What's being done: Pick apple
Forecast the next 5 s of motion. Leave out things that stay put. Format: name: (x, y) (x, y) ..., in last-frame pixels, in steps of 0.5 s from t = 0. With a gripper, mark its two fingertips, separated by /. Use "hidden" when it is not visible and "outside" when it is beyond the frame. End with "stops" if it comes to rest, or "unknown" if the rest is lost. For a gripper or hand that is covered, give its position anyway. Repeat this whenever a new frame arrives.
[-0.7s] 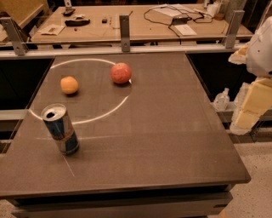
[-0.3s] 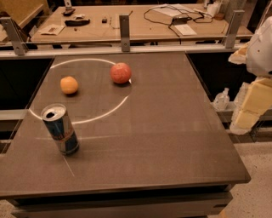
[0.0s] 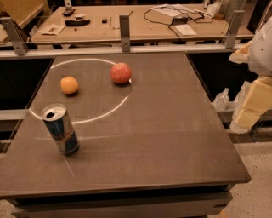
robot gripper: (236, 129)/(232, 58) (240, 130)/(236, 63) (242, 134)/(239, 71) (242, 136)/(239, 77) (238, 132)/(235, 77) (227, 125)/(226, 75) (215, 118)/(217, 72) (199, 111)/(204, 69) (183, 103)/(192, 65) (170, 96)/(181, 61) (156, 90)/(168, 56)

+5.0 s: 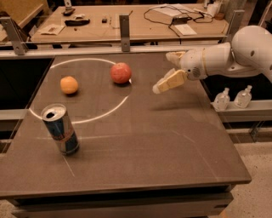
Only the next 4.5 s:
red apple: (121, 73) (121, 73) (121, 73) (121, 73) (121, 73) (121, 74) (120, 76) (120, 74) (124, 63) (124, 54)
robot gripper: (156, 90)/(168, 56) (143, 88)/(153, 55) (133, 87)/(142, 56) (127, 87)/(135, 57) (123, 84)/(131, 57) (120, 82)/(127, 59) (120, 82)/(123, 65) (121, 79)/(122, 65) (124, 68)/(125, 54) (125, 60)/(126, 46)

